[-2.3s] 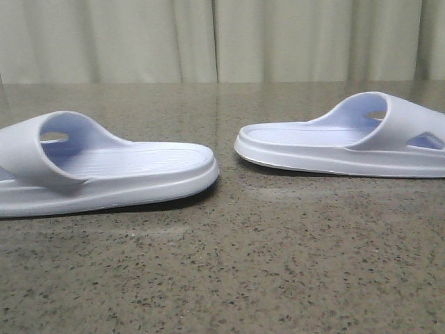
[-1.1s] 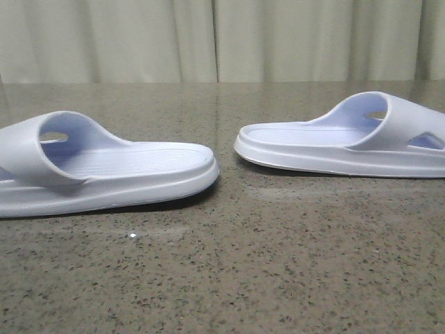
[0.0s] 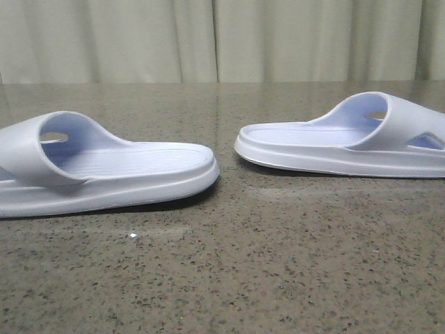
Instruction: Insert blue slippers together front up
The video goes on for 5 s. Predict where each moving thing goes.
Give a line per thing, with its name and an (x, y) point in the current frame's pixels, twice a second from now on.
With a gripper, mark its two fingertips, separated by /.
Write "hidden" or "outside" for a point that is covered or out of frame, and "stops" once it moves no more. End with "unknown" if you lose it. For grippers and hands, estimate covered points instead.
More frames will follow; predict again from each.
pale blue slipper: (90, 168) (90, 168) (93, 168) (98, 165) (103, 140) (108, 80) (129, 21) (118, 19) stops

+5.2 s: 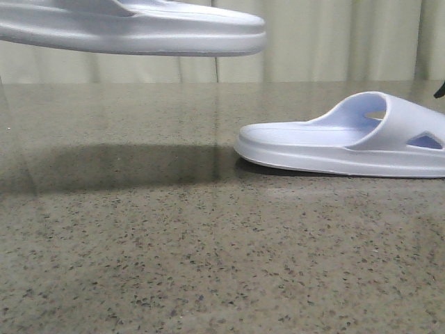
pale blue slipper: (118, 21) (118, 22) (118, 22) (118, 23) (119, 23) (125, 19) (129, 17) hidden hidden hidden hidden
pale blue slipper: (355, 140) (355, 140) (354, 139) (357, 127) (363, 115) hidden hidden hidden hidden hidden hidden
right gripper: (435, 96)/(444, 159) (444, 113)/(444, 160) outside outside outside outside outside outside outside outside outside

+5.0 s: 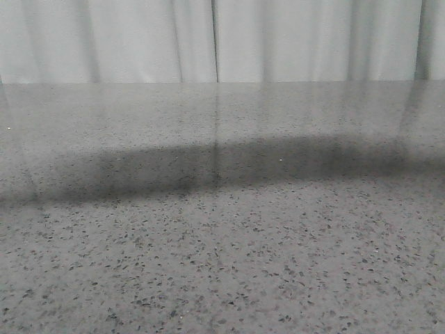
pale blue slipper: hidden hidden hidden hidden hidden (251, 3) hidden (184, 3) (167, 64) (163, 115) (177, 128)
pale blue slipper: hidden hidden hidden hidden hidden hidden hidden hidden (271, 83) (276, 93) (285, 109)
left gripper: outside outside outside outside outside outside outside outside (72, 79)/(59, 104) (81, 91)/(67, 113) (97, 112)/(82, 129)

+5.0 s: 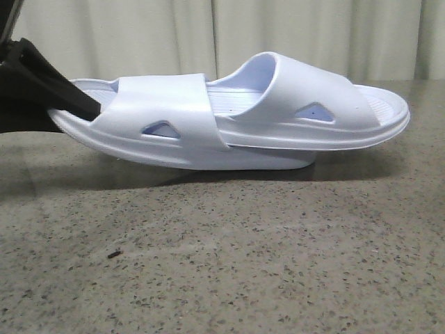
pale blue slipper: (177, 128) (181, 133) (184, 138) (185, 143) stops
pale blue slipper: (285, 109) (284, 109) (282, 109) (277, 106) stops
left gripper: (97, 112)/(82, 129) (100, 122)/(85, 139) (105, 126)/(86, 149) (107, 101)/(76, 150) (78, 61)/(48, 110) outside outside outside outside outside outside

